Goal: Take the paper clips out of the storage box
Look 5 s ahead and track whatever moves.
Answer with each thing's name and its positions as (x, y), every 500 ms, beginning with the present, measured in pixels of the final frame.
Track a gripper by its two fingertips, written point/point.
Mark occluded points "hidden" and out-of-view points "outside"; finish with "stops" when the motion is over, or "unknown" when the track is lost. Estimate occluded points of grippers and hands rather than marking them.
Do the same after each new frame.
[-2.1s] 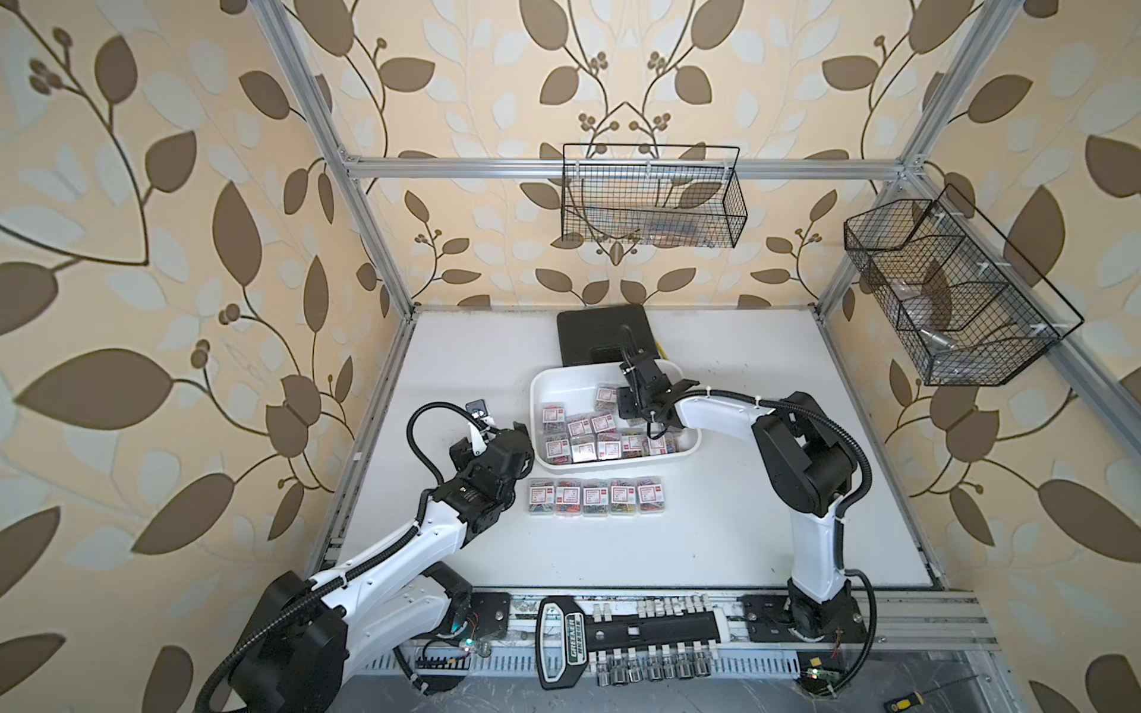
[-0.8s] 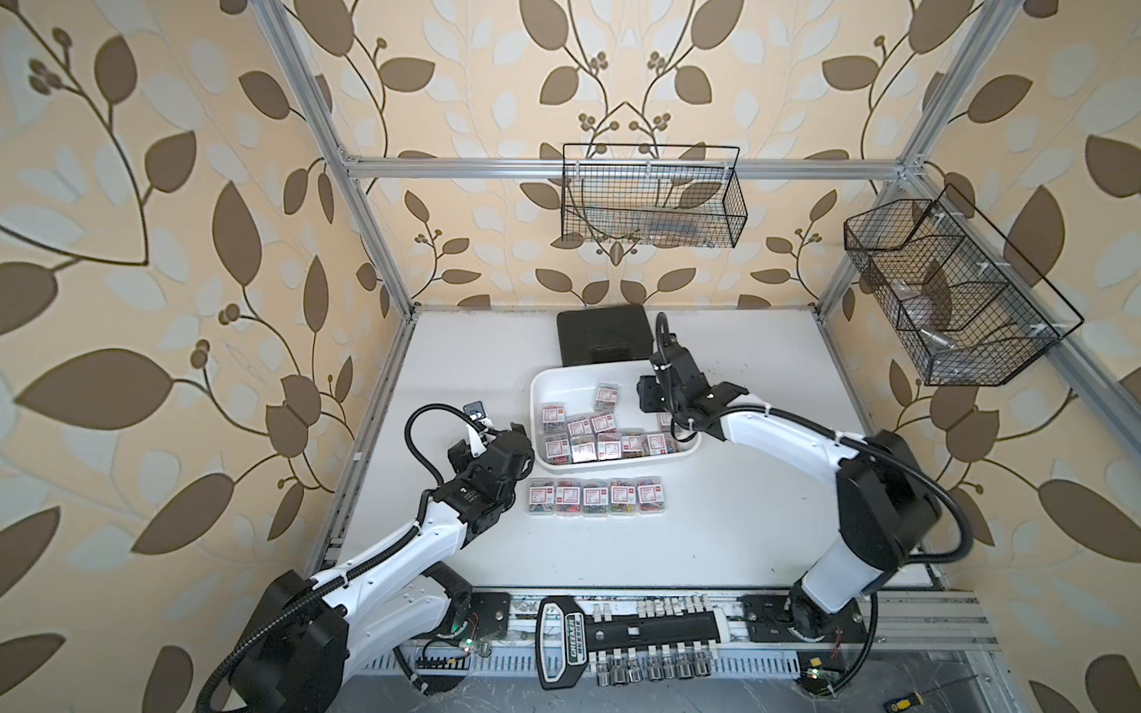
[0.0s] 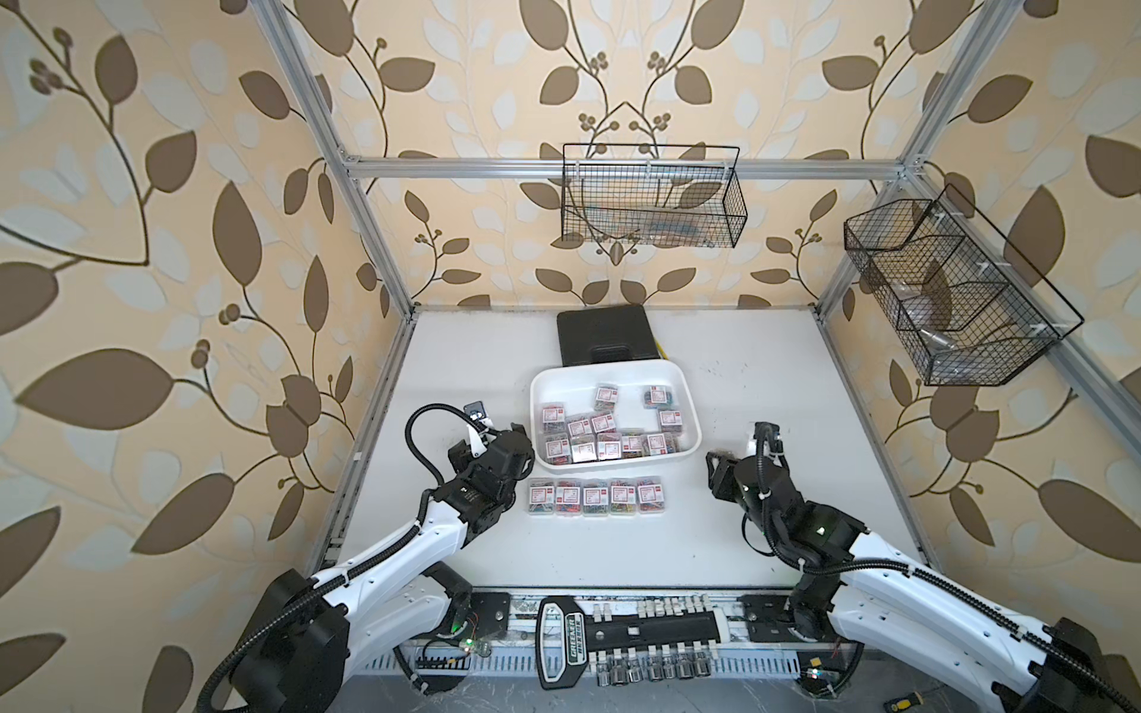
robot's left gripper: (467, 442)/(512, 427) (467, 442)/(512, 427) (467, 442)/(512, 427) (467, 443)/(512, 429) (467, 443)/(512, 429) (467, 444)/(512, 430) (468, 444)/(512, 430) (483, 436)/(521, 427) (540, 396)/(571, 393) (589, 395)/(618, 397) (590, 394)/(617, 397)
robot's right gripper: (709, 457)/(730, 462) (686, 491)/(708, 492) (674, 487)/(695, 488) (667, 485)/(693, 487) (667, 489)/(689, 494) (670, 475)/(695, 482) (724, 417)/(752, 433) (780, 413)/(811, 435) (751, 407)/(788, 426) stops

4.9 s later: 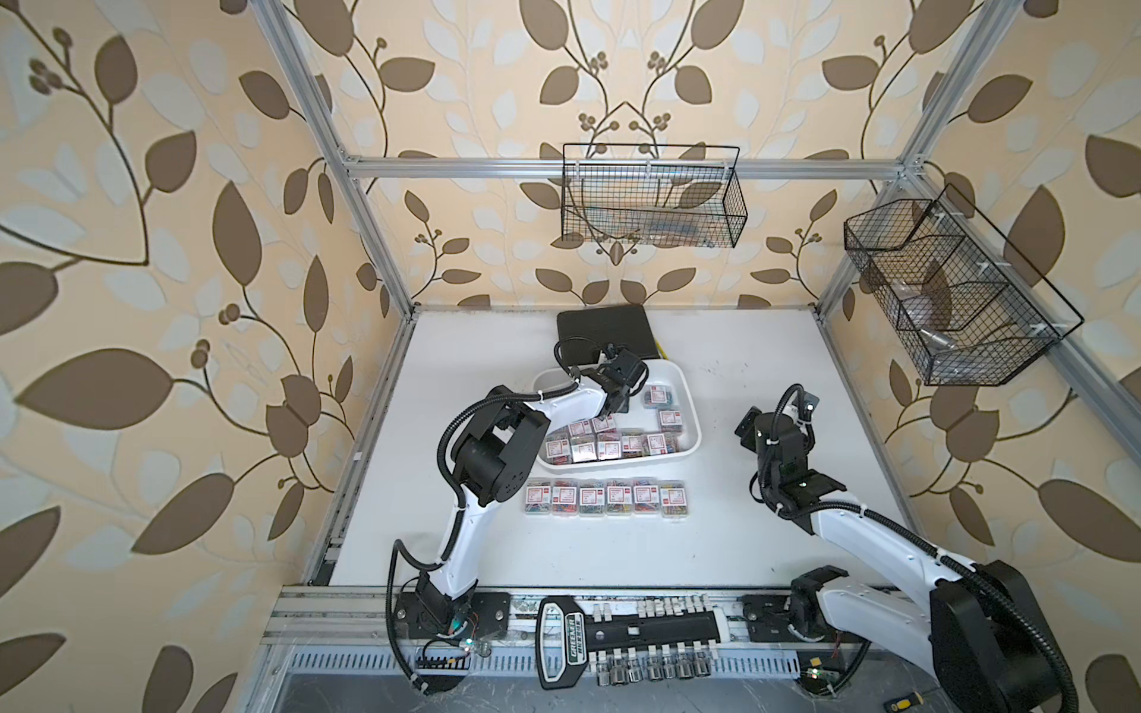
robot's left gripper: (590, 393)/(617, 396) (594, 394)/(617, 397) (594, 394)/(615, 397) (564, 370)/(588, 372) (492, 430)/(517, 427) (479, 466)/(503, 458) (485, 489)/(508, 480) (479, 502)/(511, 487) (470, 497)/(507, 473) (482, 489)/(518, 468) (494, 486)/(530, 467)

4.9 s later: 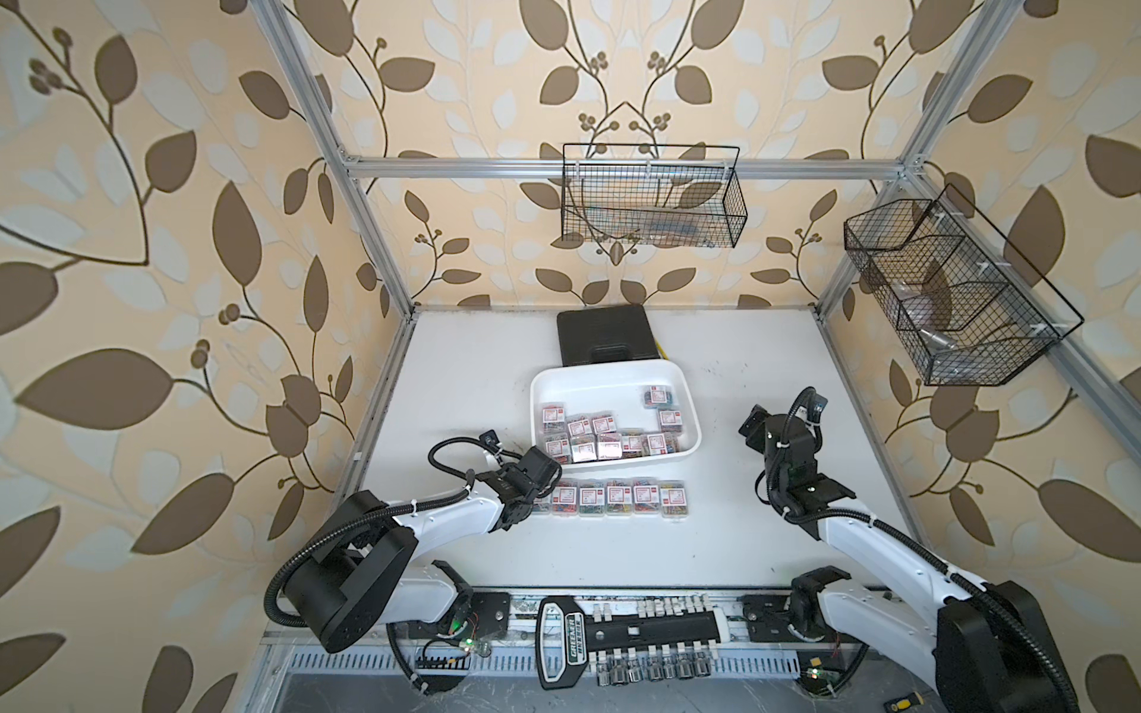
robot's left gripper: (492, 486)/(528, 467) (492, 479)/(527, 460) (493, 480)/(527, 464) (501, 480)/(536, 467) (492, 475)/(532, 462) (462, 441)/(508, 425) stops
robot's right gripper: (756, 407)/(793, 427) (756, 407)/(793, 427) (756, 407)/(793, 427) (756, 407)/(793, 427) (752, 408)/(791, 427) (743, 410)/(784, 429) (666, 386)/(703, 391) (639, 391)/(675, 389) (640, 398)/(676, 396) (638, 397)/(673, 396) (638, 397)/(665, 395)

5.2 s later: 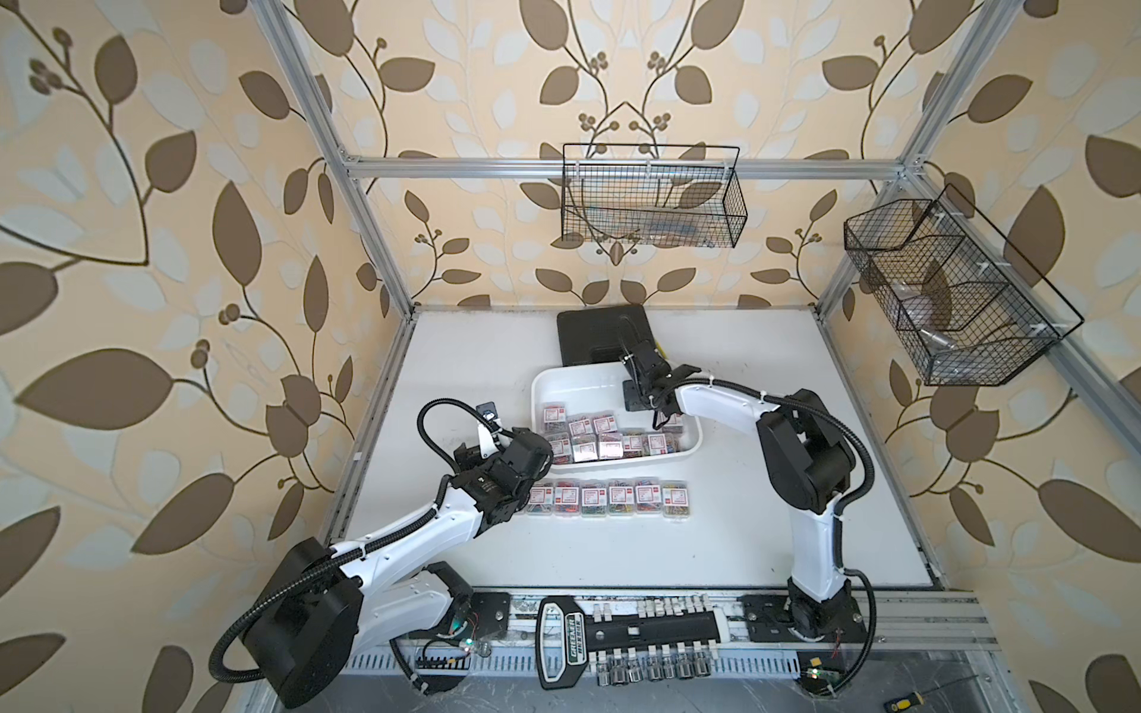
small clear paper clip box: hidden hidden hidden hidden hidden (713, 485) (712, 486) (709, 491) (708, 497) (710, 499) (710, 510)
robot's right gripper: (632, 394)/(659, 391) (676, 400)/(708, 402) (721, 459)/(751, 468) (703, 475)/(732, 485) (698, 475)/(731, 488) (710, 460)/(742, 475) (732, 467)/(752, 478) (717, 476)/(738, 484) (719, 477)/(740, 485) (729, 479)/(744, 486) (724, 492)/(739, 497)

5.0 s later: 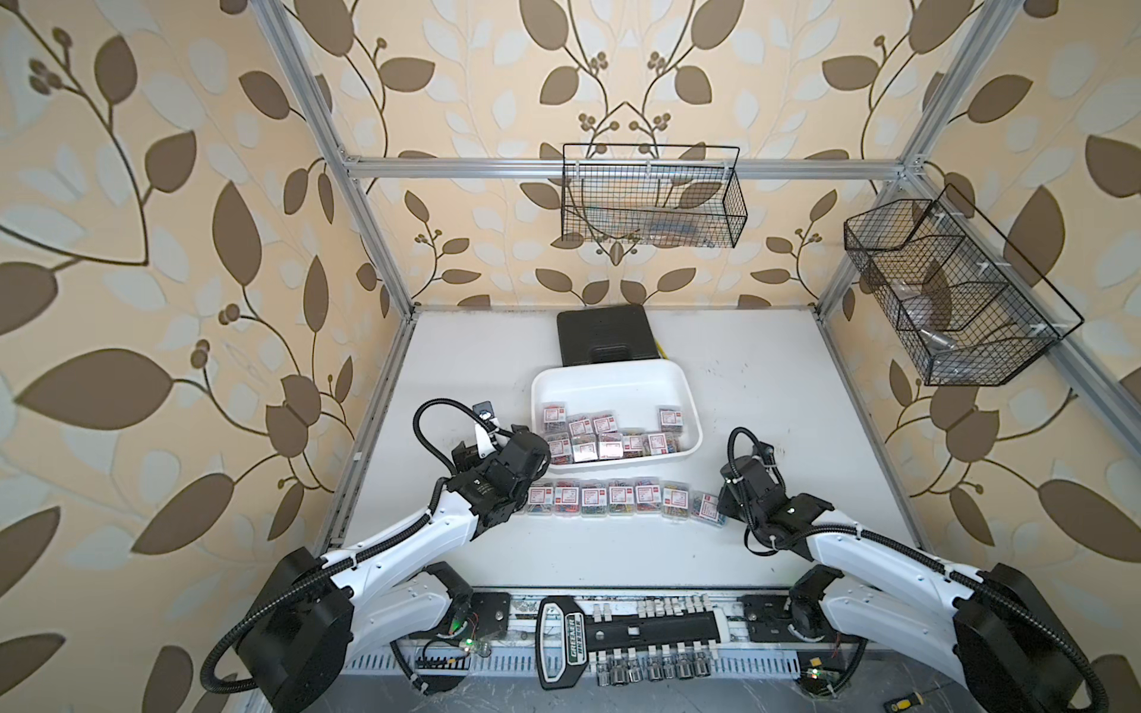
robot's right gripper: (724, 492)/(739, 497) (724, 488)/(750, 496) (704, 526)/(736, 525) (703, 515)/(739, 519) (710, 498)/(748, 506) (703, 493)/(731, 500) (693, 493)/(720, 501) (693, 477)/(719, 485) (690, 483)/(714, 489) (641, 440)/(673, 442) (602, 432)/(631, 431)

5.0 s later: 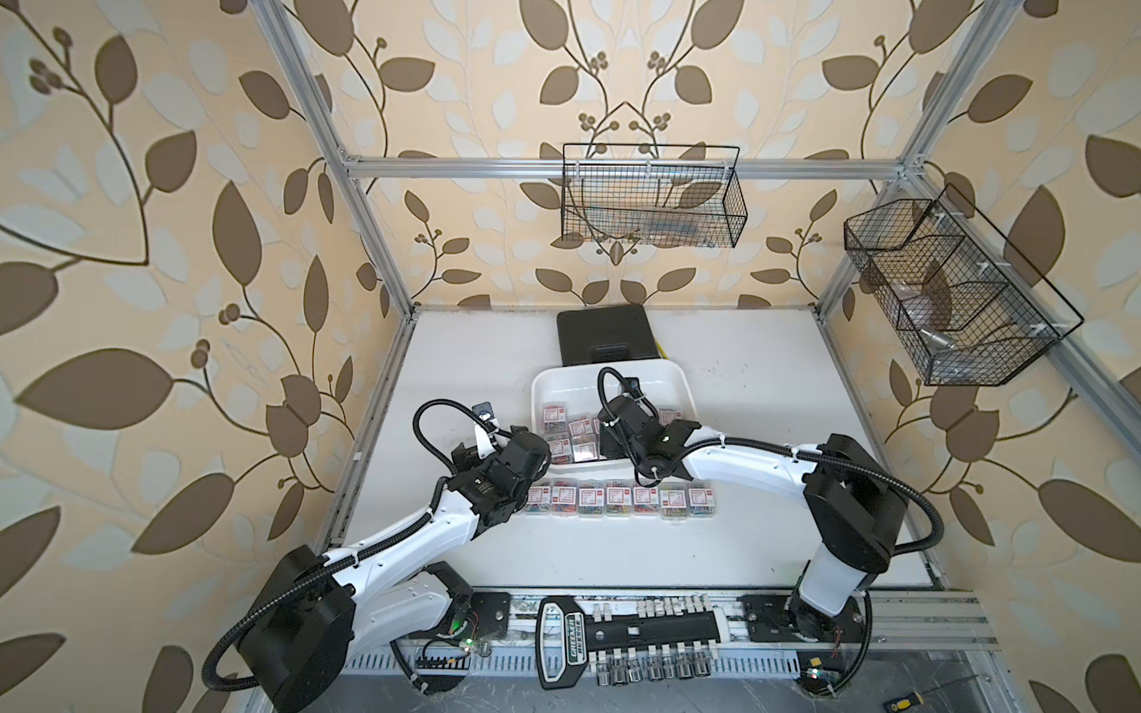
robot's left gripper: (465, 445)/(511, 430) (464, 447)/(510, 432) (464, 447)/(510, 432) (464, 447)/(510, 432) (464, 447)/(510, 432) (464, 447)/(510, 432) (464, 447)/(510, 432) (464, 447)/(510, 432) (464, 447)/(510, 432) (465, 447)/(511, 432) (508, 431)/(550, 423)
robot's right gripper: (602, 432)/(631, 431) (594, 440)/(622, 437) (595, 436)/(620, 434) (600, 434)/(621, 433) (657, 424)/(679, 425) (723, 460)/(746, 465) (724, 488)/(746, 494) (717, 478)/(741, 486) (713, 477)/(740, 488) (712, 478)/(739, 490) (719, 456)/(749, 471)

